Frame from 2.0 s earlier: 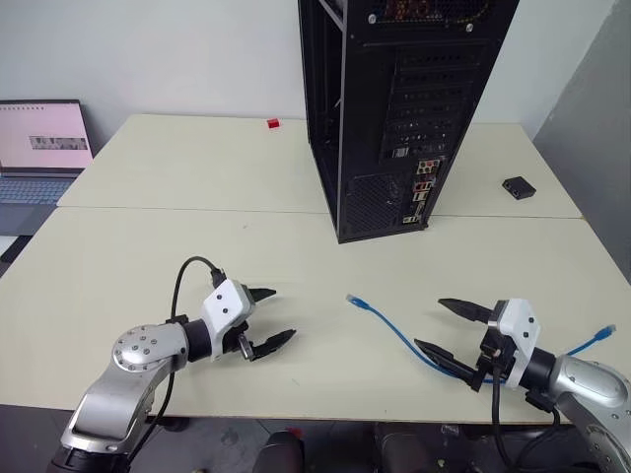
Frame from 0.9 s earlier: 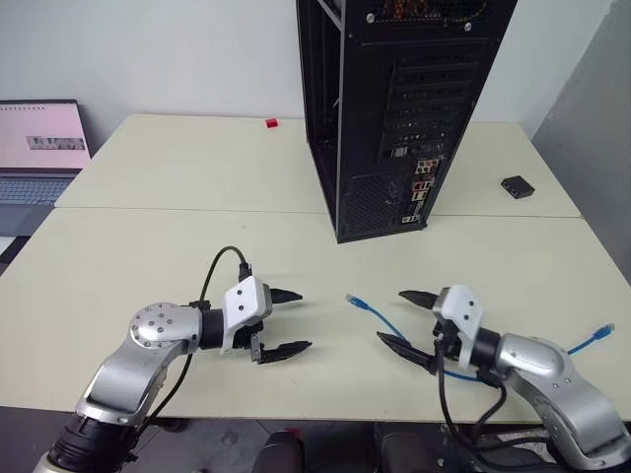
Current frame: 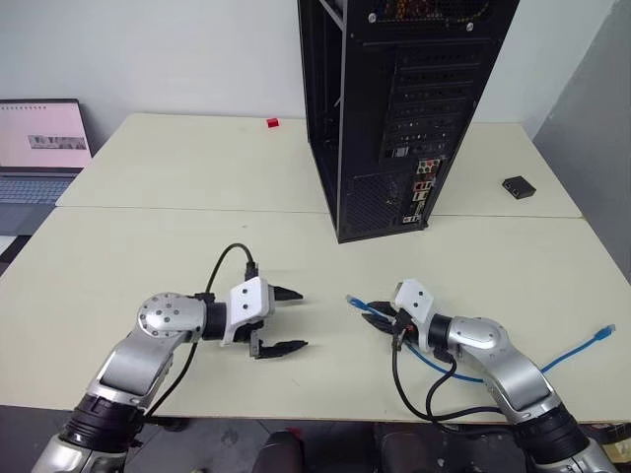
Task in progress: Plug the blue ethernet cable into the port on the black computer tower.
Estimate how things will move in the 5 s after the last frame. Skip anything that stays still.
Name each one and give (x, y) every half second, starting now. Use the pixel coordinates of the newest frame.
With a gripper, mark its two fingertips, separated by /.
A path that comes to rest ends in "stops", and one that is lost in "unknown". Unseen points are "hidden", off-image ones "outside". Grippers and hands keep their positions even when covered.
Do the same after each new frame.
blue ethernet cable: (479, 379) (469, 374) (466, 374) (463, 373) (463, 373) (465, 358) (461, 346) (457, 346) (455, 350) (455, 351) (476, 331)
left gripper: (303, 297)/(308, 343) (326, 289)/(325, 335) (329, 298)/(328, 326) (332, 307)/(331, 316) (342, 296)/(341, 306) (343, 278)/(340, 290) (340, 268)/(338, 280) (340, 267)/(338, 279) (342, 267)/(340, 279) (337, 258)/(342, 291) (319, 246)/(335, 275)
right gripper: (367, 305)/(361, 314) (350, 310)/(348, 318) (348, 309)/(346, 317) (345, 308)/(343, 316) (367, 285)/(358, 320) (359, 271)/(345, 298) (353, 266)/(338, 288) (351, 271)/(342, 280) (351, 272)/(346, 279) (352, 273)/(347, 280) (414, 210)/(410, 218)

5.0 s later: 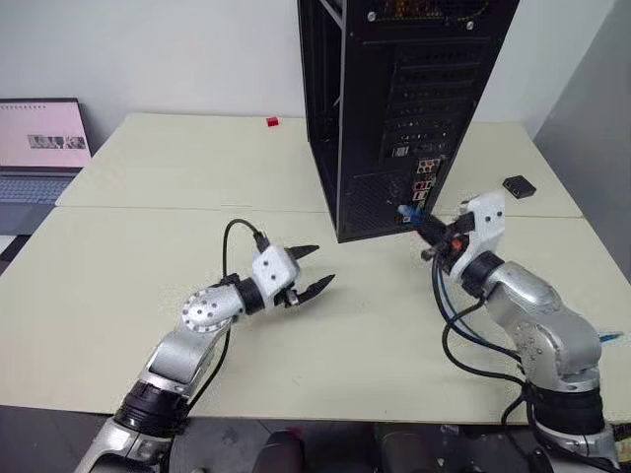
blue ethernet cable: (476, 331) (490, 328) (486, 323) (484, 322) (481, 321) (478, 320) (473, 317) (466, 315) (461, 314) (456, 312) (455, 311)
left gripper: (319, 246)/(335, 275) (336, 236)/(355, 258) (336, 233)/(357, 254) (339, 233)/(360, 256) (344, 234)/(365, 258) stops
right gripper: (414, 210)/(410, 218) (430, 198)/(425, 205) (429, 191)/(424, 199) (428, 191)/(423, 199) (425, 194)/(420, 201) (422, 192)/(417, 199) (418, 188)/(413, 196) (414, 184)/(409, 192) (408, 183)/(403, 191) (402, 182)/(397, 190) (401, 181)/(397, 189)

